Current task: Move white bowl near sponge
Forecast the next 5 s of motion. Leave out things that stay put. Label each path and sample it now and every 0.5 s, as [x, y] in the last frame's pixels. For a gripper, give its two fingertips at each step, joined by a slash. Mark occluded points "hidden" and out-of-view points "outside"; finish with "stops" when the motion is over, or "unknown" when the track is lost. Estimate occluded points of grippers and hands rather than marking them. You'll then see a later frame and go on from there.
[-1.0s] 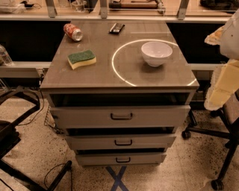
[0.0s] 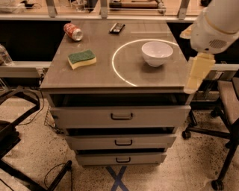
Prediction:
white bowl: [157, 54] [157, 54] [157, 54] [157, 54] [157, 54] [157, 54] [158, 53] [159, 47] [160, 31] [147, 21] [128, 18]
robot gripper: [189, 91]/[181, 35] [179, 84]/[171, 35] [172, 79]/[165, 35] [166, 77]/[161, 38] [161, 76]/[157, 43] [159, 69]/[157, 52] [158, 65]/[157, 56] [158, 59]/[157, 50] [160, 43]/[159, 32] [149, 36]/[149, 23] [134, 36]/[132, 21]

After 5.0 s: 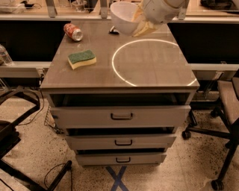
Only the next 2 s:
white bowl: [128, 18] [108, 34] [96, 49] [93, 58] [94, 60]
robot gripper: [134, 36]/[132, 21] [117, 51]/[114, 37] [106, 64]/[102, 51] [102, 72]/[99, 61] [102, 74]/[99, 63]

